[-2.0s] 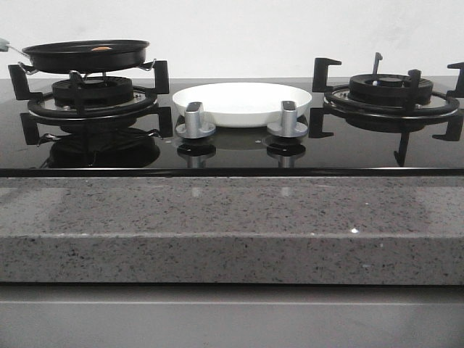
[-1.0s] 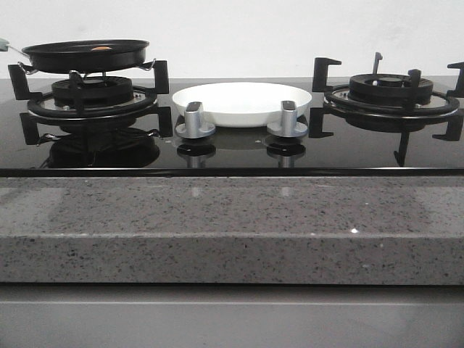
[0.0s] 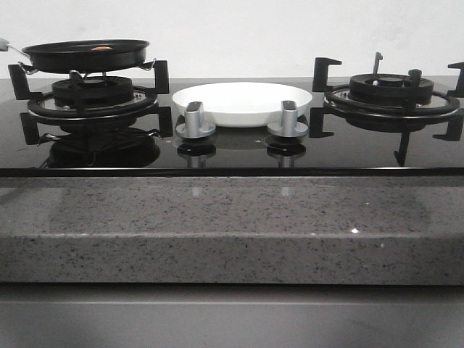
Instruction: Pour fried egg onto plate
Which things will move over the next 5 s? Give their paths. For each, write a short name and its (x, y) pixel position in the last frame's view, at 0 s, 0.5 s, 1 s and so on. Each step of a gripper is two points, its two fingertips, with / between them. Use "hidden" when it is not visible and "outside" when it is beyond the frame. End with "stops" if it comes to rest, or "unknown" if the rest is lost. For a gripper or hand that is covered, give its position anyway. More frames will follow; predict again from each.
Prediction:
white plate: (242, 104) (242, 104) (242, 104) (242, 104) (242, 104) (242, 104) (242, 104) (243, 104) (246, 104) (235, 92) (241, 20)
robot's right gripper: outside outside outside outside outside outside (315, 59)/(348, 65) (311, 86)/(341, 96) (310, 101)/(329, 108) (308, 94)/(310, 95) (322, 15)/(324, 16)

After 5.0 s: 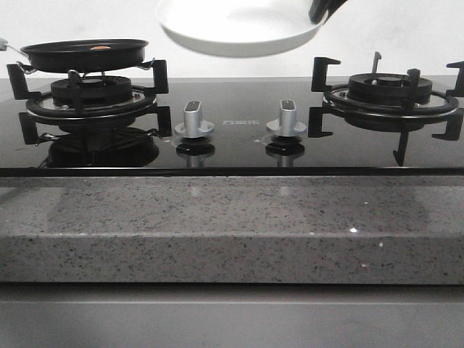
white plate: (241, 20) (232, 83) (230, 96) stops
black frying pan: (83, 56) (83, 56) (83, 56) (83, 56) (83, 56) (83, 56) (83, 56) (83, 56) (83, 56) (88, 45) (100, 16)
fried egg: (99, 51) (99, 51) (99, 51) (99, 51) (99, 51) (99, 51) (99, 51) (99, 51) (99, 51) (101, 42) hidden
robot's right gripper: (322, 16)/(324, 17) (318, 76)/(320, 76) stops

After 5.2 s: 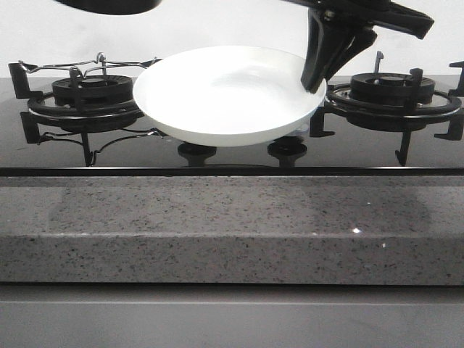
black frying pan: (106, 1) (175, 3) (204, 7) (161, 14) (86, 22) (70, 35) (79, 52) stops
fried egg: hidden (198, 6) (201, 8) (204, 42) (204, 97) stops

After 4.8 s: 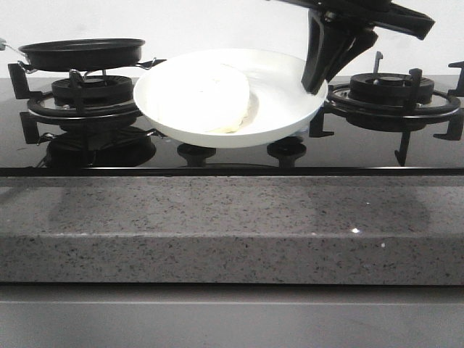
white plate: (231, 98) (232, 88) (242, 60) (242, 92) (242, 97) (241, 102) stops
fried egg: (204, 98) (206, 89) (217, 64) (219, 92) (219, 95) stops
robot's right gripper: (319, 79)/(321, 80) (317, 78)/(320, 78) (328, 26)/(330, 26) (312, 80)/(314, 80) (302, 80)/(326, 86) outside outside outside outside outside outside

